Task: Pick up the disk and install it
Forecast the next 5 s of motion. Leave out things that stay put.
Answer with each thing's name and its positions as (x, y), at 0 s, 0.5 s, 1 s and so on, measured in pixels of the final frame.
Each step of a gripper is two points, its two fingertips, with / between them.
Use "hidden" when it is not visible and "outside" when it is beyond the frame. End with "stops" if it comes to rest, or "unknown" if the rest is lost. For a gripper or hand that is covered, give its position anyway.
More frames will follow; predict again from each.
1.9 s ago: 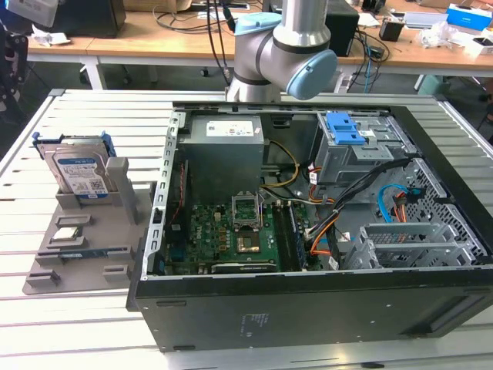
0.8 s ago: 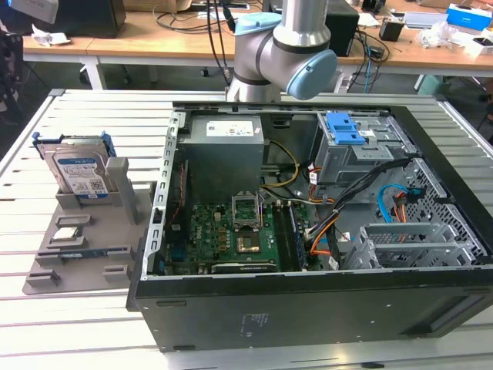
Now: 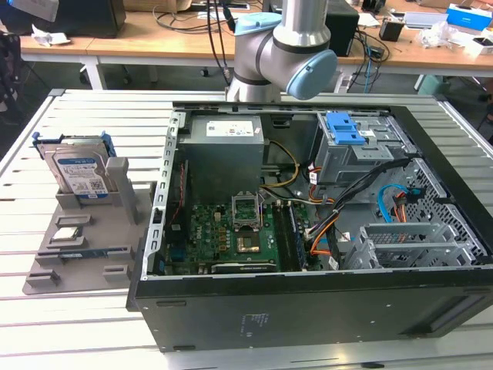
black two-finger gripper: (13, 124)/(24, 106) (13, 124)/(23, 106) (12, 124)/(23, 106) (12, 124)/(23, 106) (18, 124)/(29, 105) (23, 123)/(35, 105) (26, 126)/(37, 107) (28, 128)/(40, 110) (29, 130)/(41, 111) stops

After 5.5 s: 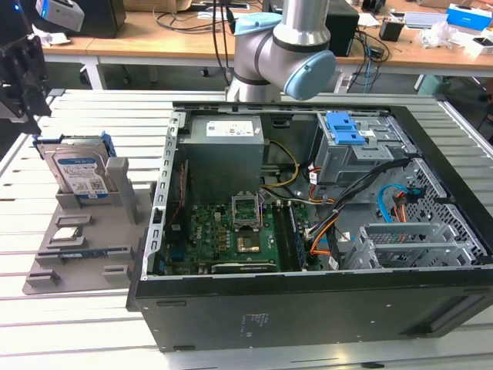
black two-finger gripper: (33, 134)/(45, 116) (36, 137)/(47, 118) (39, 140)/(50, 121) (43, 143)/(53, 124) (48, 145)/(59, 127) (54, 147)/(64, 130) (58, 150)/(68, 133) (60, 155)/(70, 137) (63, 159)/(72, 141) (65, 163)/(74, 145) (67, 166)/(75, 148)

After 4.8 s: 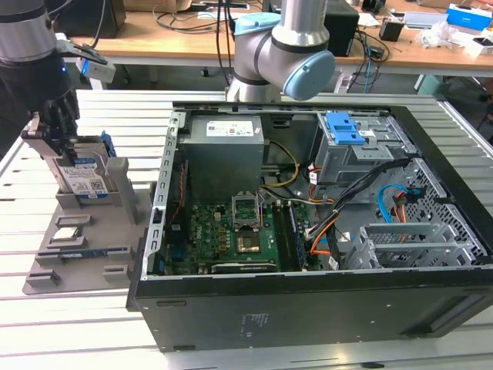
hard disk in blue caddy: (80, 170) (80, 170) (80, 170) (80, 170) (80, 170) (80, 170) (80, 170) (80, 170) (80, 167) (78, 161) (75, 154)
black two-finger gripper: (67, 166)/(75, 147) (67, 166)/(75, 148) (67, 167)/(75, 149) (68, 166)/(74, 153) (69, 166)/(73, 156) (69, 166)/(73, 156) (69, 166)/(73, 156) (69, 166)/(73, 156) (67, 162)/(72, 152) (65, 156)/(69, 146) (62, 149)/(66, 139)

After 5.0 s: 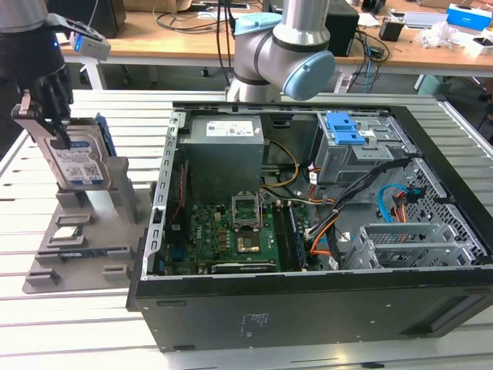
hard disk in blue caddy: (75, 154) (74, 150) (72, 146) (71, 141) (69, 136) (68, 131) (66, 126) (64, 120) (62, 114) (60, 106) (57, 99)
black two-finger gripper: (62, 149)/(66, 139) (59, 143)/(64, 133) (58, 139)/(62, 129) (56, 134)/(61, 124) (54, 129)/(59, 119) (51, 123)/(57, 113) (49, 117)/(54, 107) (46, 110)/(52, 101) (44, 103)/(49, 94) (41, 95)/(47, 86) (38, 86)/(44, 78)

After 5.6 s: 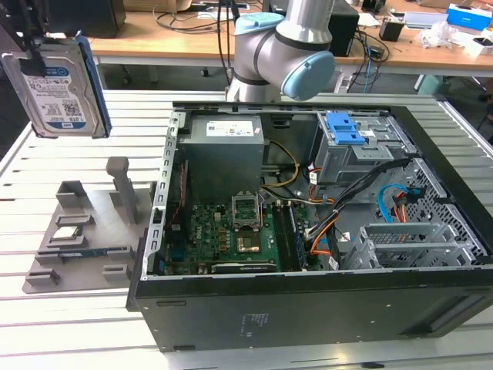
hard disk in blue caddy: (55, 90) (51, 81) (48, 71) (43, 59) (45, 55) (48, 55) (50, 54) (60, 53) (75, 53) (90, 53) (105, 53)
black two-finger gripper: (35, 76)/(41, 68) (30, 66)/(37, 58) (25, 54)/(32, 46) (20, 40)/(26, 33) (21, 37)/(28, 29) (24, 36)/(31, 28) (27, 35)/(34, 27) (38, 35)/(44, 27) (55, 35)/(60, 28) (71, 36)/(76, 28) (88, 36)/(92, 28)

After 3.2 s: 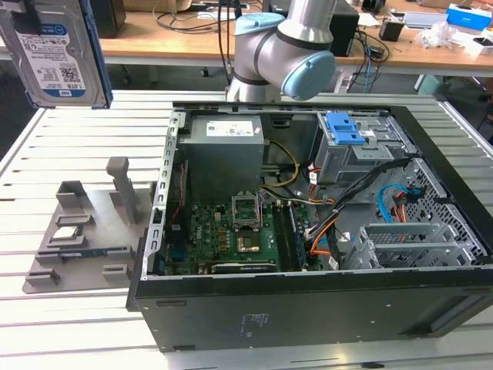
hard disk in blue caddy: (52, 53) (66, 53) (81, 53) (96, 53) (110, 53) (126, 53) (141, 53) (153, 53) (164, 54) (176, 54) (188, 54)
black two-finger gripper: (28, 35)/(35, 27) (45, 35)/(51, 27) (61, 35)/(67, 28) (78, 36)/(82, 28) (94, 36)/(98, 28) (110, 36)/(114, 29) (126, 36)/(129, 29) (139, 37)/(142, 29) (152, 37)/(155, 29) (165, 37)/(167, 30) (178, 38)/(179, 30)

